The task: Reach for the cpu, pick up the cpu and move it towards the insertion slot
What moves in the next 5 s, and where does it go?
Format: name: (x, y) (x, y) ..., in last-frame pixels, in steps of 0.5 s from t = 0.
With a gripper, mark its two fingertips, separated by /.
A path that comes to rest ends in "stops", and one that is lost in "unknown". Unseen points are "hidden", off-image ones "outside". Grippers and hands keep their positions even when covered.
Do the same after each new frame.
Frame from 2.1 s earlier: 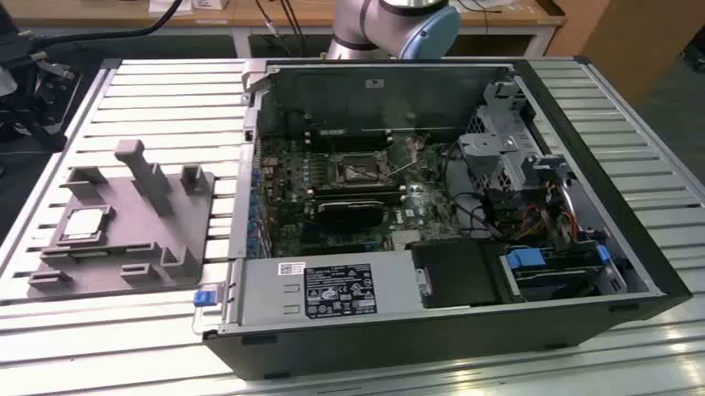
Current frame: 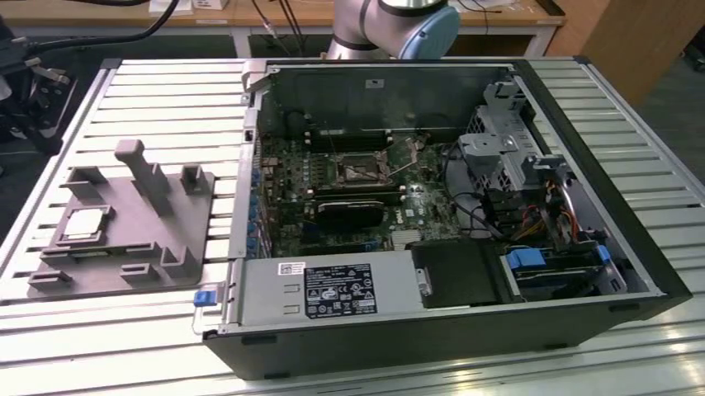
gripper: (65, 150)/(64, 150) (64, 152)/(63, 152) (64, 155)/(64, 155) (66, 158)/(65, 159) (66, 162)/(65, 162) (66, 165)/(65, 165) (66, 167)/(66, 167) (67, 169)/(66, 169) (67, 171)/(66, 171) stops

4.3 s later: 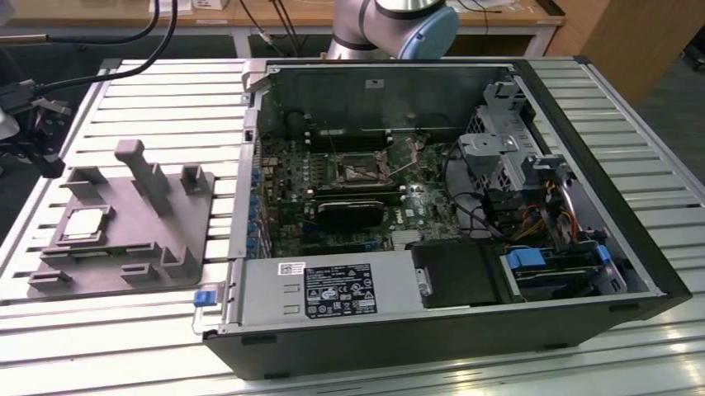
gripper: (67, 172)/(66, 172) (67, 174)/(67, 175) (69, 178)/(68, 178) (70, 182)/(70, 182) (71, 185)/(71, 185) (72, 188)/(72, 188) (73, 190)/(73, 190) (74, 193)/(74, 193) (76, 195)/(75, 195) (77, 199)/(76, 199) (78, 202)/(77, 202)

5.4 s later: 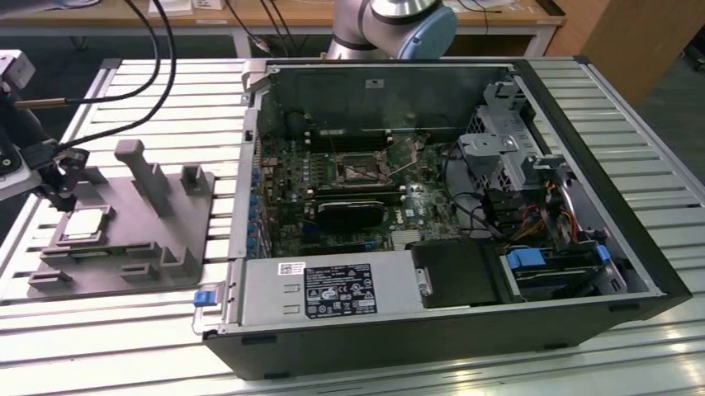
gripper: (78, 205)/(78, 205) (79, 210)/(79, 210) (80, 214)/(80, 214) (82, 217)/(81, 217) (84, 221)/(83, 221) (85, 223)/(85, 223) (85, 223)/(85, 223) (90, 223)/(80, 224) (98, 222)/(72, 224) (103, 221)/(66, 224) (103, 222)/(66, 225)

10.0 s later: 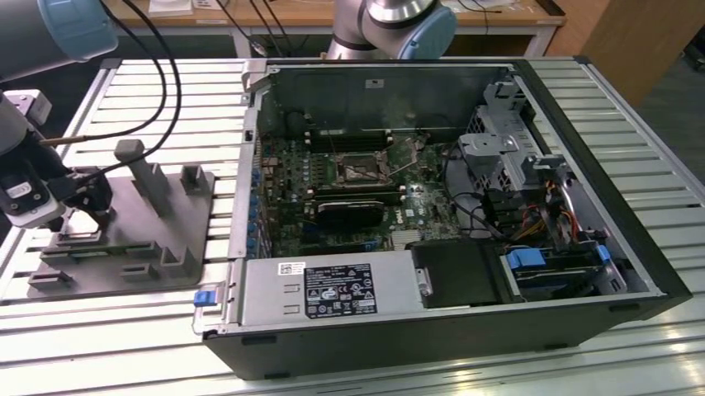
square silver CPU: (84, 222) (84, 222) (84, 222) (84, 222) (84, 222) (84, 222) (81, 220) (77, 217) (71, 212) (65, 207) (61, 203)
gripper: (111, 222)/(69, 226) (112, 222)/(71, 225) (113, 223)/(72, 226) (114, 223)/(73, 226) (112, 224)/(75, 227) (110, 224)/(78, 227) (109, 223)/(77, 226) (105, 219)/(72, 221) (101, 214)/(67, 216) (97, 209)/(63, 212) (93, 205)/(58, 207)

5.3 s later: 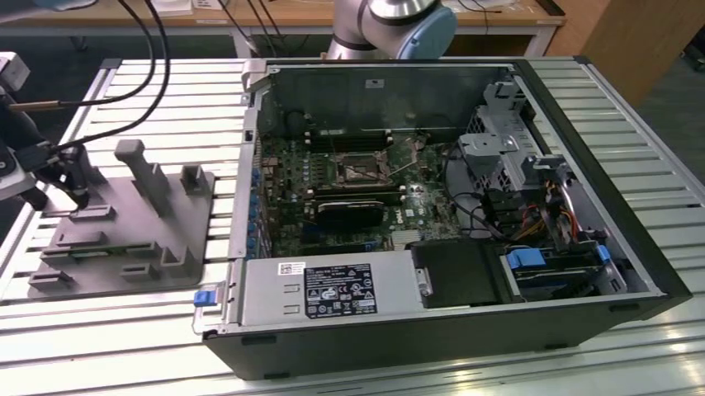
square silver CPU: (58, 200) (54, 195) (49, 191) (44, 186) (39, 181) (35, 177) (30, 172) (24, 166) (19, 161) (13, 155) (8, 148)
gripper: (91, 202)/(56, 205) (87, 197)/(51, 200) (83, 192)/(46, 195) (79, 188)/(41, 190) (75, 183)/(37, 185) (70, 178)/(32, 181) (66, 173)/(27, 176) (61, 168)/(22, 170) (57, 162)/(16, 164) (52, 156)/(10, 159) (46, 150)/(4, 153)

